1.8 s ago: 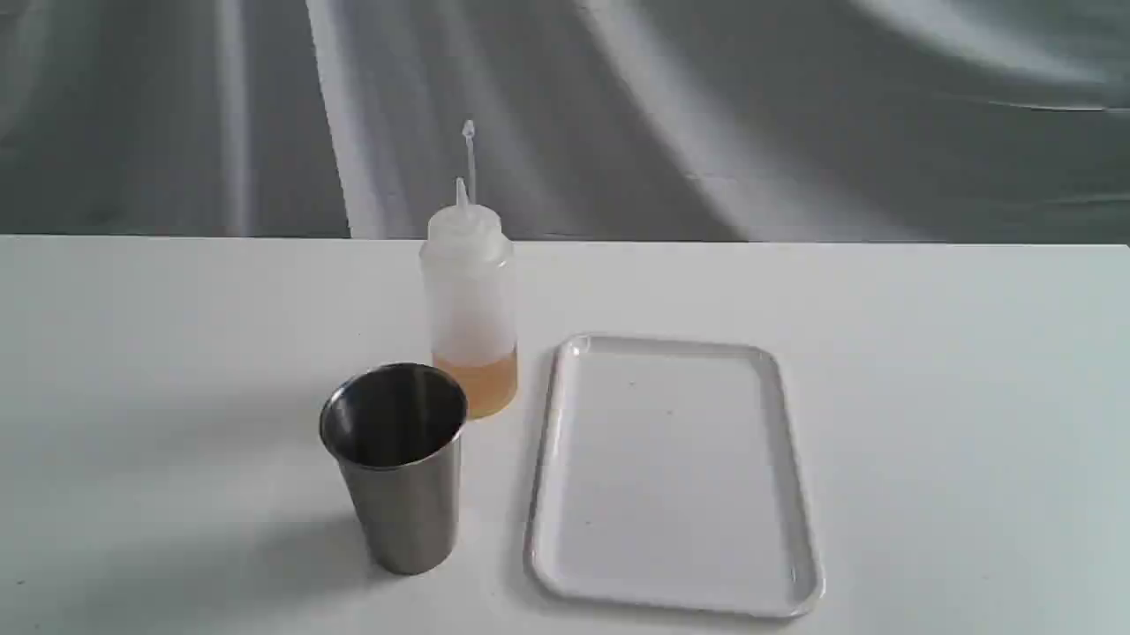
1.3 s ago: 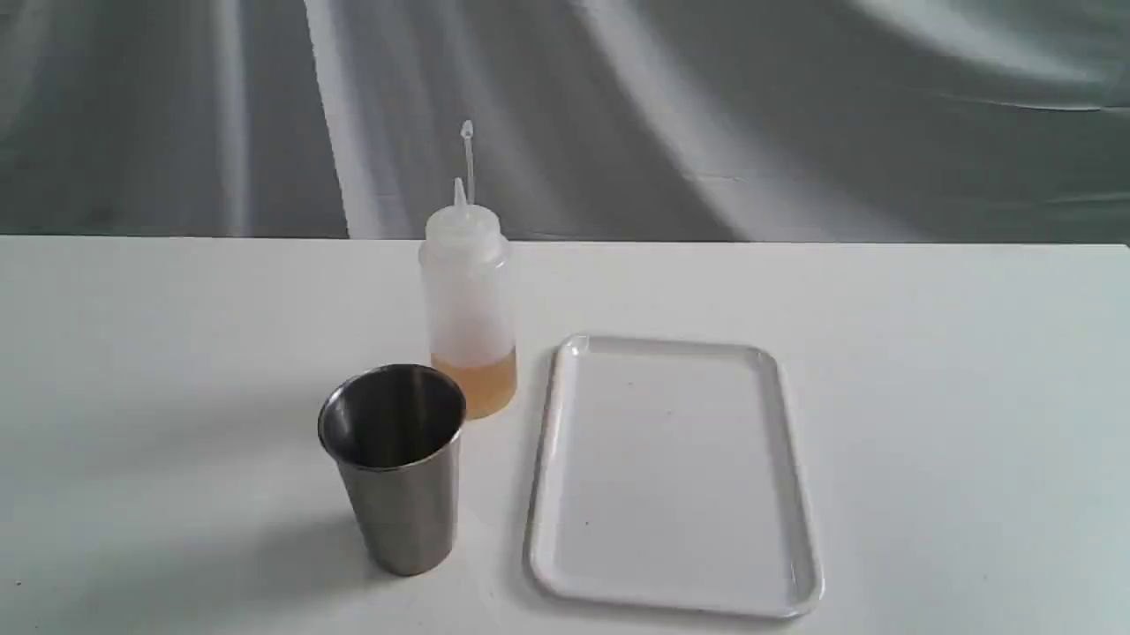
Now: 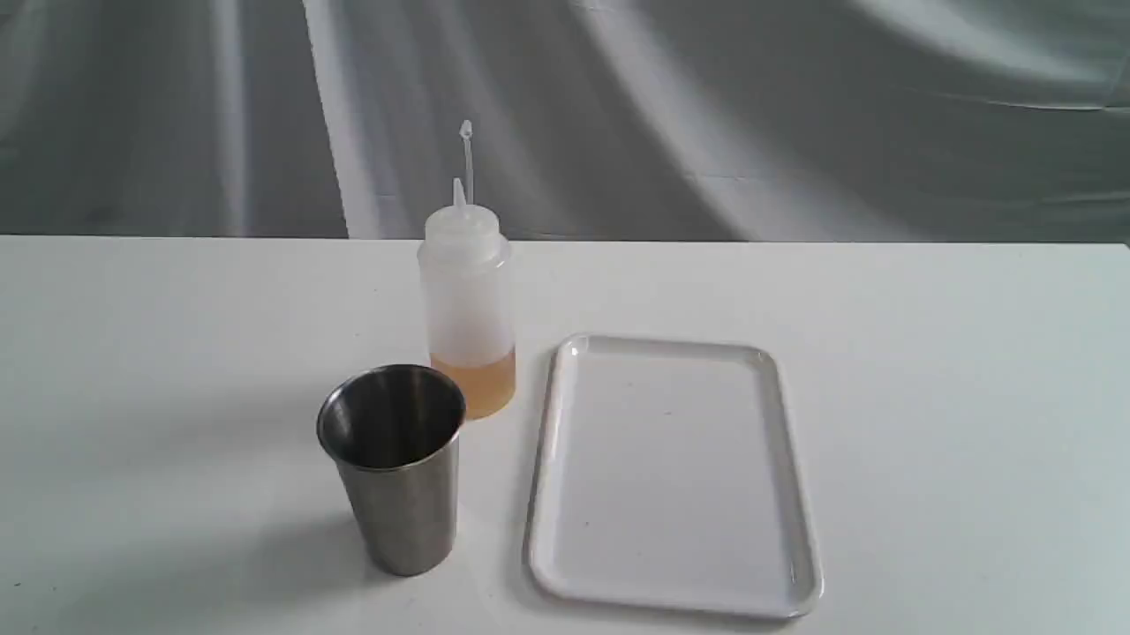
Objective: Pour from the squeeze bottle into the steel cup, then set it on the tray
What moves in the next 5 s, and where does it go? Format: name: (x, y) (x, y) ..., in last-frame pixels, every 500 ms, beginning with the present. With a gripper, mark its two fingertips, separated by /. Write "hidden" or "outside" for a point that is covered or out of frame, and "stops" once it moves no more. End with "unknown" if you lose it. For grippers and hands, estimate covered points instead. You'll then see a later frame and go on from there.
robot's right gripper: outside outside outside (795, 54)/(795, 54) (690, 226)/(690, 226) (614, 329)/(614, 329) (581, 290)/(581, 290) (593, 275)/(593, 275) (565, 299)/(565, 299) (573, 323)/(573, 323) (563, 299)/(577, 270)

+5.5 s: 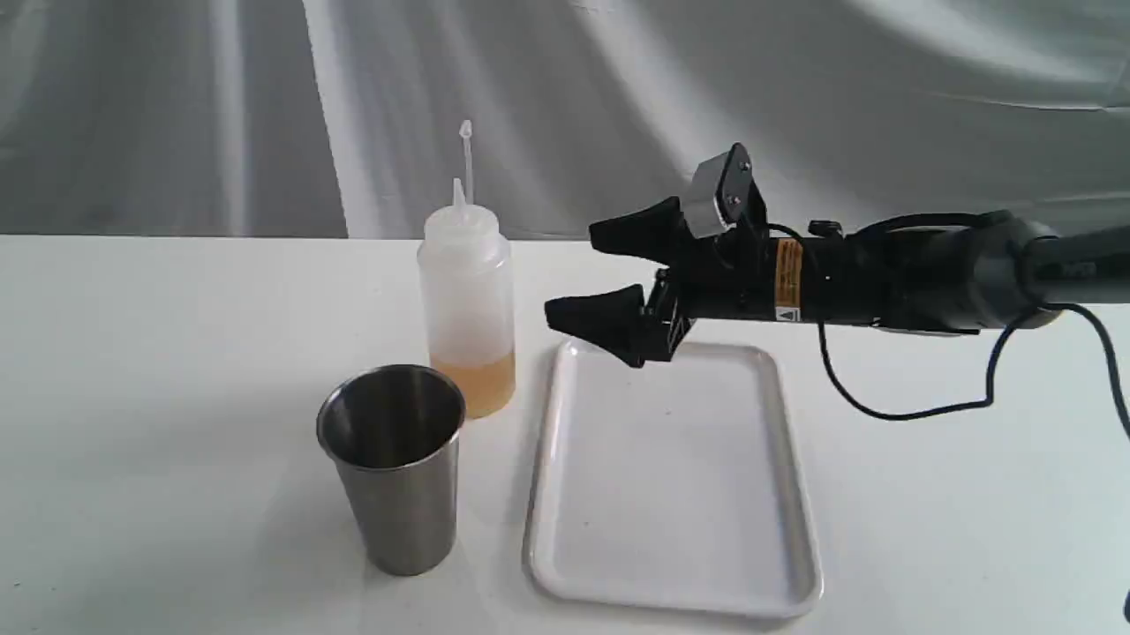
robot's right gripper: (546, 313)/(589, 238) (521, 330)/(568, 257) (490, 343)/(546, 271) (446, 342)/(503, 269) (439, 347)/(498, 278) (432, 351)/(490, 282) (422, 363)/(484, 294) (401, 355)/(464, 284) (412, 339)/(454, 293) (410, 343)/(452, 298) (439, 345)/(480, 302)

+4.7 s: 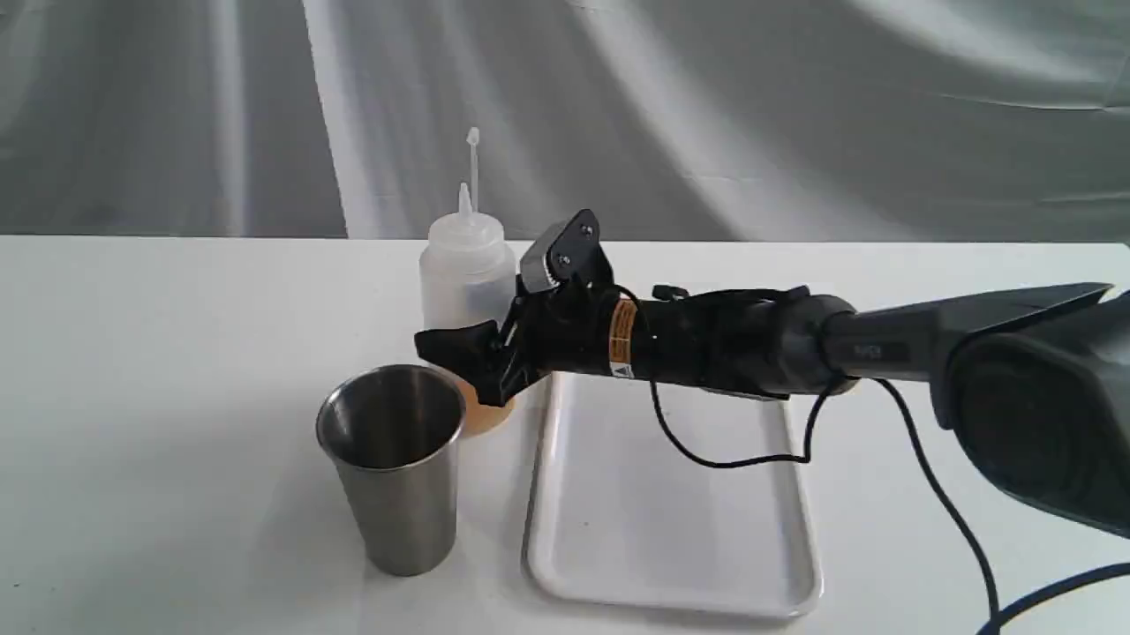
translucent squeeze bottle: (470, 323) (486, 307) (503, 292) (519, 277) (546, 208) (635, 213) (694, 235) (656, 264) (638, 310) (625, 265) (637, 273)
robot's right gripper: (421, 342)/(462, 299) (448, 344)/(488, 302) (473, 323)/(510, 278) (467, 296)/(503, 249) (491, 231)/(528, 183) (568, 236)/(618, 182) (637, 260)/(711, 207) (600, 285)/(679, 218) (571, 354)/(636, 269) (569, 305)/(637, 228) (591, 315)/(653, 230)

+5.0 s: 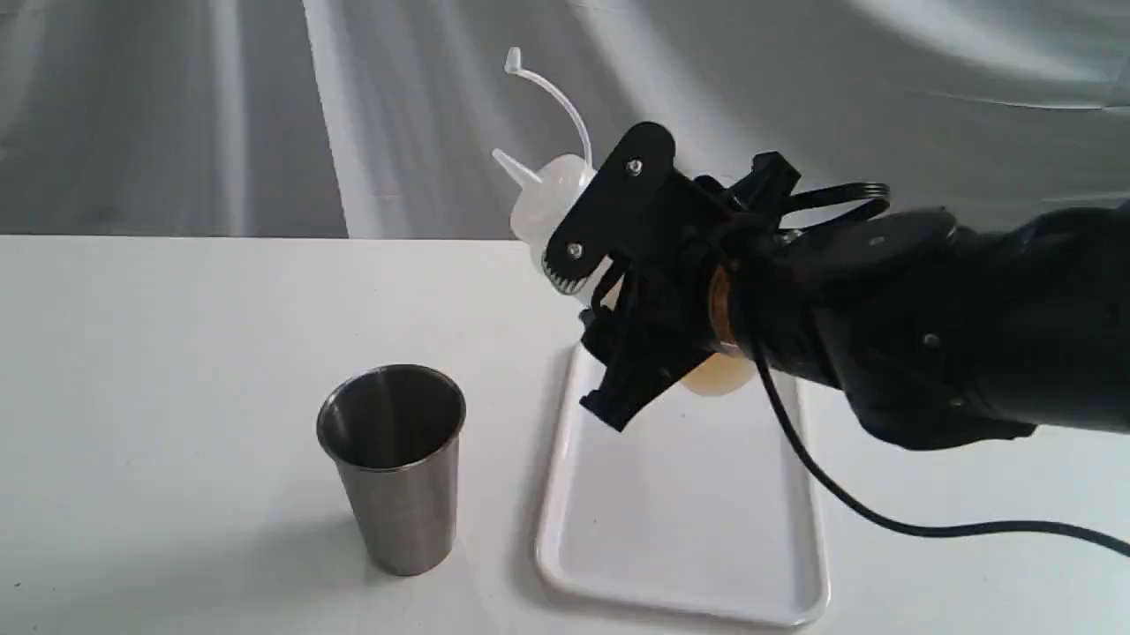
translucent squeeze bottle: (637, 273) (641, 302) (618, 318) (604, 313) (601, 281) (597, 270) (592, 274) (582, 246) (565, 231) (576, 219) (574, 222)
robot's right gripper: (591, 315)/(653, 230) (614, 347)/(656, 253) (598, 355)/(627, 258) (586, 375)/(596, 274) (595, 321)/(599, 220) (590, 313)/(575, 212) (595, 313)/(567, 215) (585, 291)/(556, 193) (566, 262)/(537, 164) (583, 258)/(544, 163) (577, 261)/(538, 167)

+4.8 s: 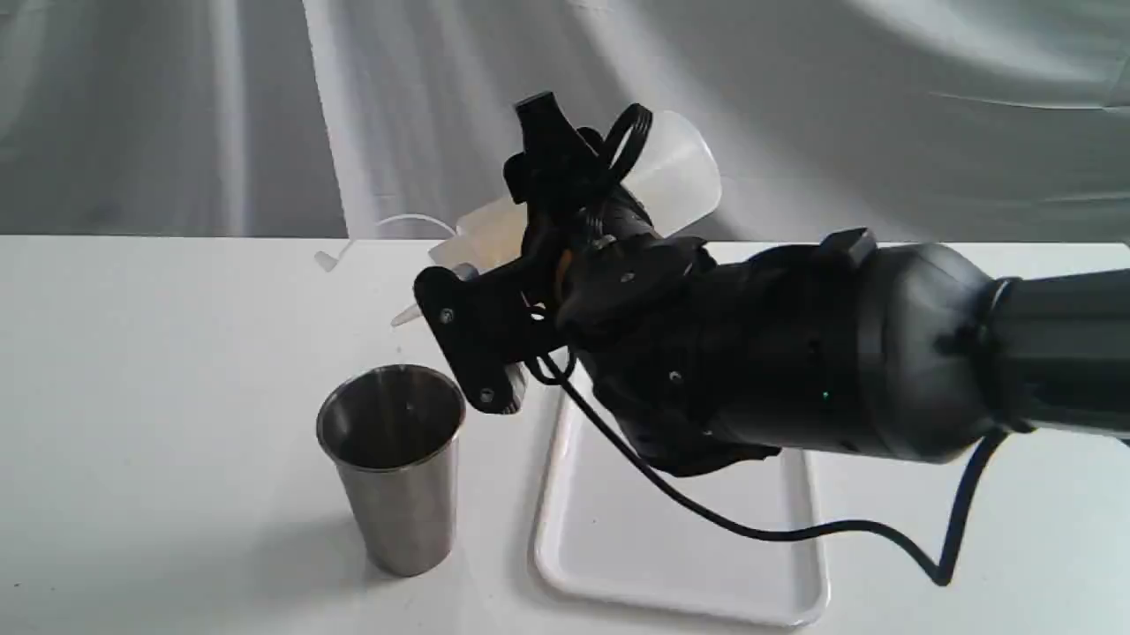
translucent squeeze bottle: (577, 219) (569, 226) (567, 225) (566, 222) (565, 222) (602, 169) (650, 182) (614, 186) (638, 234) (663, 287) (662, 333)
robot's right gripper: (583, 258)/(544, 163) (575, 262)/(535, 169) (576, 262)/(535, 169) (567, 265)/(545, 165) (544, 266)/(568, 165) (555, 186)/(646, 130) (591, 187)/(687, 167) (554, 195)/(637, 163) (576, 246)/(659, 204) (601, 297)/(683, 263) (599, 347)/(677, 312)

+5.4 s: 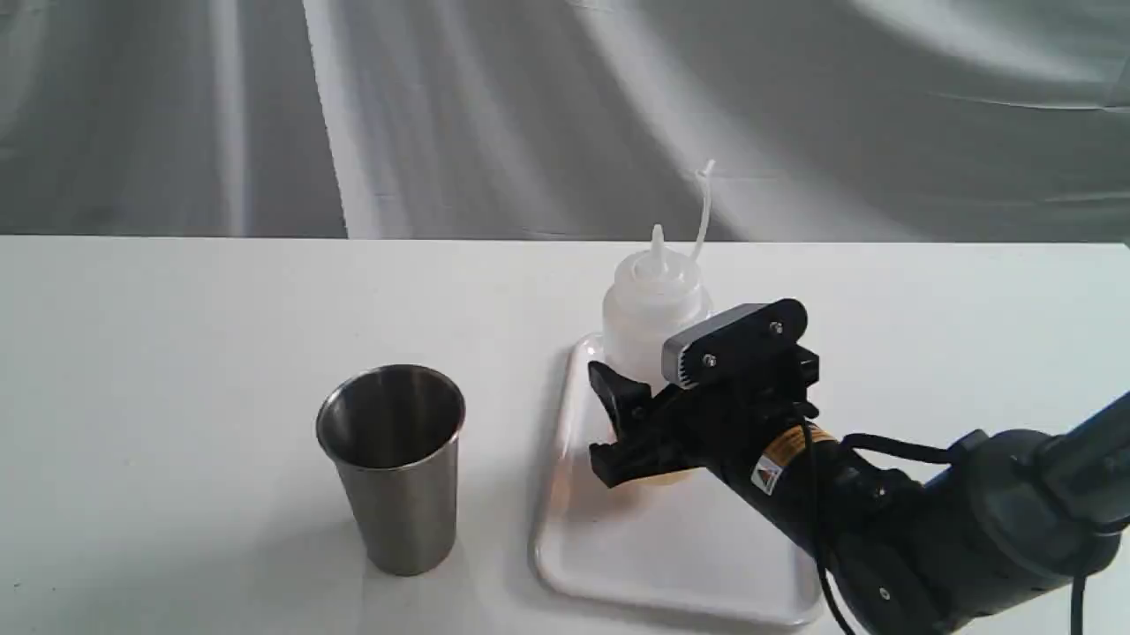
translucent squeeze bottle: (657, 369) (655, 380) (656, 397) stops
robot's right gripper: (599, 371)/(675, 337) (599, 381)/(675, 346) (598, 401)/(672, 366) (601, 405)/(676, 374) (601, 412)/(684, 381) (600, 432)/(706, 394) (613, 431)/(723, 393) (652, 471)/(768, 418) (732, 463)/(855, 404) (780, 462)/(816, 431) (830, 439)/(830, 439)

